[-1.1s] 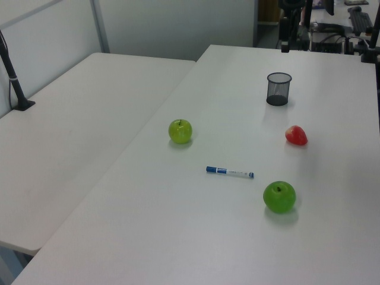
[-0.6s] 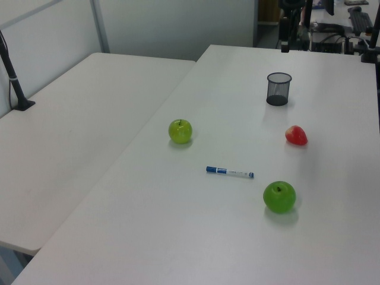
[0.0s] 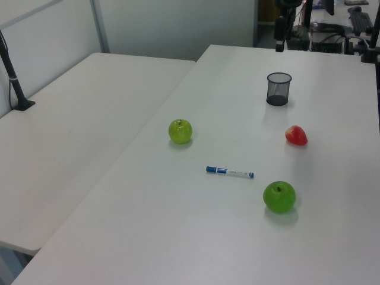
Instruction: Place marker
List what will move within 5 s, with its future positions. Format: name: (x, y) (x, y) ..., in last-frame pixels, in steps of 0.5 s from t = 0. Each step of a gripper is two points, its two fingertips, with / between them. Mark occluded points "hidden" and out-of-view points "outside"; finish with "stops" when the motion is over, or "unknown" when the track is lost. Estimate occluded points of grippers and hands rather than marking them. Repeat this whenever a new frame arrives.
blue and white marker: (230, 172) (230, 172) (230, 172) (230, 172) (230, 172) (230, 172) (230, 171) (230, 164) (233, 134) (252, 82) (278, 61)
gripper: (285, 40)/(278, 52) (259, 63)/(251, 76) (235, 110)/(228, 126) (227, 133)/(221, 149) (222, 148)/(215, 165) (219, 161)/(214, 175) (215, 167)/(214, 171) (214, 165)/(213, 168) (217, 130)/(215, 133) (240, 72)/(238, 74) (269, 52)/(266, 54)

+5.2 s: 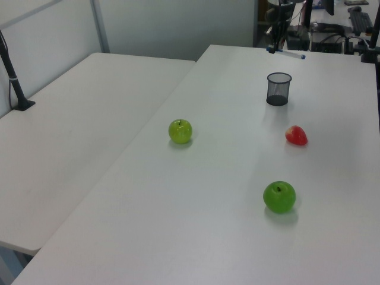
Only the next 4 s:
blue and white marker: (286, 53) (282, 53) (273, 60) (271, 66) (273, 73) (275, 82) (275, 85) stops
gripper: (274, 51)/(271, 53) (271, 48)/(268, 50) (263, 52)/(261, 54) (261, 60)/(259, 62) (262, 63)/(259, 65) (266, 59)/(254, 68) (265, 59)/(253, 68) (268, 55)/(255, 65) (277, 48)/(268, 60)

